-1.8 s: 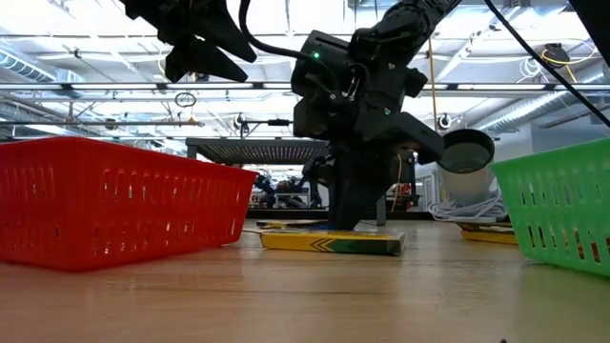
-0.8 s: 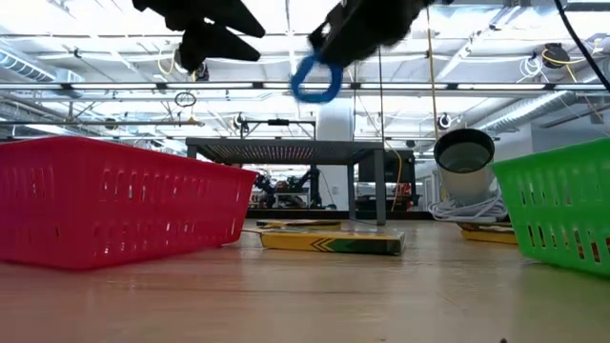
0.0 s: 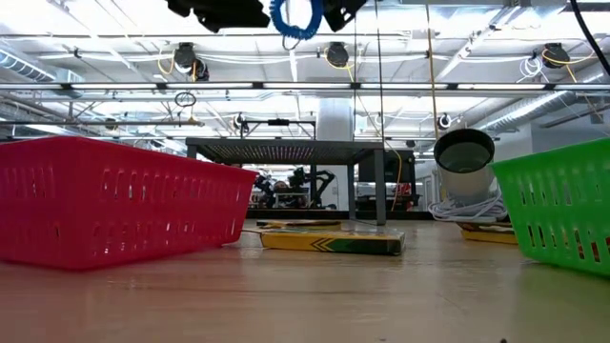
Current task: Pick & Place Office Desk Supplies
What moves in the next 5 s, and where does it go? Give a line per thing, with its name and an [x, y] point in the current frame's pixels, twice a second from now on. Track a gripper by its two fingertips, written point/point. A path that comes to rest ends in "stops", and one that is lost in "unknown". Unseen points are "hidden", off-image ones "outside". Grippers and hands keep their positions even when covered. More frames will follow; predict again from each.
blue spiral coil keychain: [296, 14] [283, 15] [273, 3] [272, 0] [272, 2] [269, 6] [266, 11] [223, 12] [80, 26] hidden hidden
robot's left gripper: [271, 19]/[264, 8] [266, 6]/outside outside outside outside [267, 1]/[266, 0] [262, 10]/[262, 9] [238, 3]/[237, 2] [86, 28]/[85, 26] outside outside
robot's right gripper: outside outside outside outside outside outside outside outside outside/[325, 17] [332, 78]/[334, 86] [342, 52]/[342, 63]

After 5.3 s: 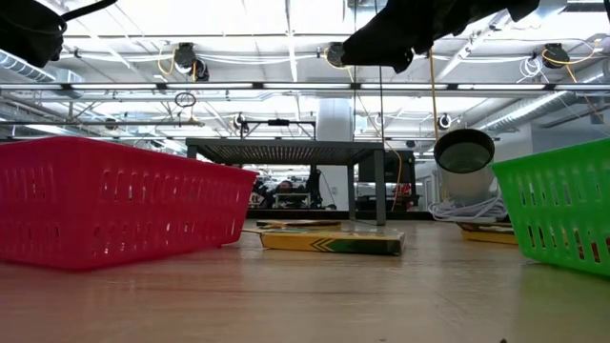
yellow Crayola crayon box: [299, 224] [299, 224] [299, 224] [299, 224] [299, 224] [299, 224] [299, 224] [300, 224] [304, 223] [303, 207] [292, 168]
robot's left gripper: outside outside [57, 108]/[35, 79] [201, 62]/[195, 40] [251, 19]/[254, 1] outside outside outside outside [257, 0]/outside outside
robot's right gripper: [343, 47]/[342, 60] [351, 68]/[350, 79] [358, 49]/[351, 64] [355, 118]/[343, 118] [350, 202]/[336, 194] [345, 217]/[334, 205] [337, 238]/[327, 224] [330, 239]/[324, 228] [327, 235]/[327, 234] [317, 224]/[317, 224] [306, 118]/[306, 118]

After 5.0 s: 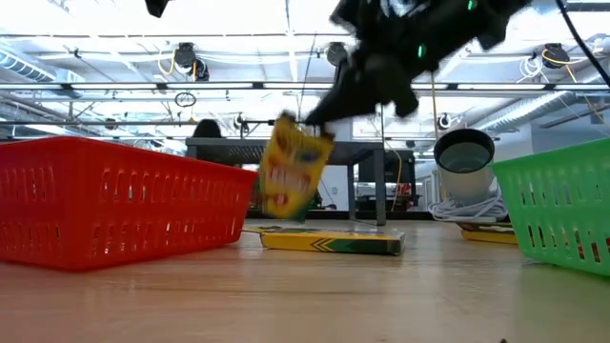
yellow Crayola crayon box: [292, 168] [243, 0] [178, 29] [112, 57] [130, 88] [145, 96] [141, 89] [132, 78] [111, 88] [106, 111] [111, 129]
robot's right gripper: [306, 118]/[306, 118] outside outside outside [169, 24]/[169, 24] [178, 17]/[178, 17] [176, 45]/[176, 45] outside [162, 26]/[162, 26] [145, 57]/[145, 57] [154, 78]/[154, 78]

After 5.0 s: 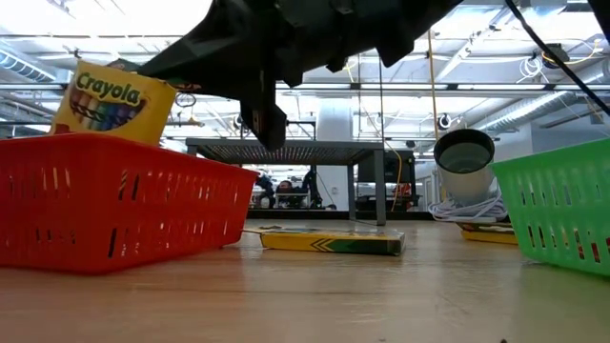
yellow Crayola crayon box: [111, 129] [120, 134] [124, 154] hidden hidden hidden hidden hidden hidden hidden hidden
robot's right gripper: [154, 78]/[154, 78] [168, 105]/[168, 105] [175, 118]/[175, 118] [173, 111]/[176, 119] [171, 106]/[178, 126] [179, 105]/[185, 123] [280, 96]/[278, 108] [333, 94]/[335, 97] [375, 60]/[378, 65] [407, 15]/[401, 26] [459, 25]/[441, 31]

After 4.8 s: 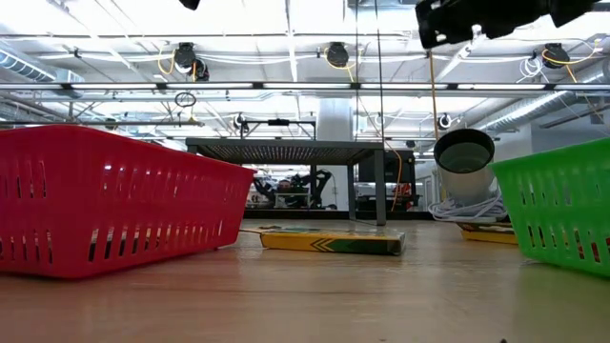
robot's right gripper: [441, 7]/[425, 14] [500, 57]/[476, 61] [474, 122]/[453, 123] [409, 77]/[401, 82] [461, 156]/[457, 155] [426, 155]/[432, 154] [436, 169]/[454, 166] [481, 226]/[498, 219] [500, 245]/[514, 239] [501, 243]/[517, 236] [487, 222]/[505, 218]

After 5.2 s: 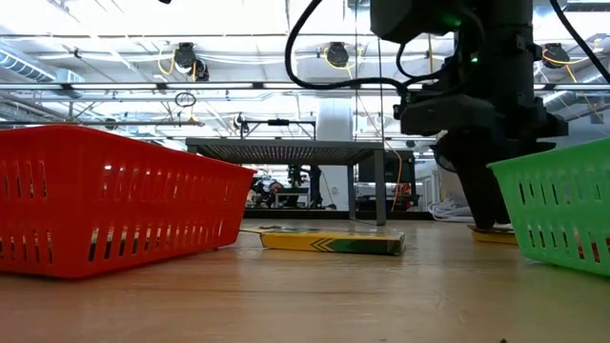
yellow Crayola crayon box: [507, 233] [507, 233] [507, 234] [512, 234] [522, 234] [511, 233] [467, 226] [404, 192] [302, 97] [238, 5] hidden
robot's right gripper: [494, 221]/[511, 216] [500, 220]/[517, 214] [497, 225]/[512, 219] [506, 236]/[518, 227] [524, 230]/[528, 226] [513, 232]/[513, 231] [460, 234]/[460, 234] [398, 174]/[398, 174] [320, 39]/[320, 39] outside outside

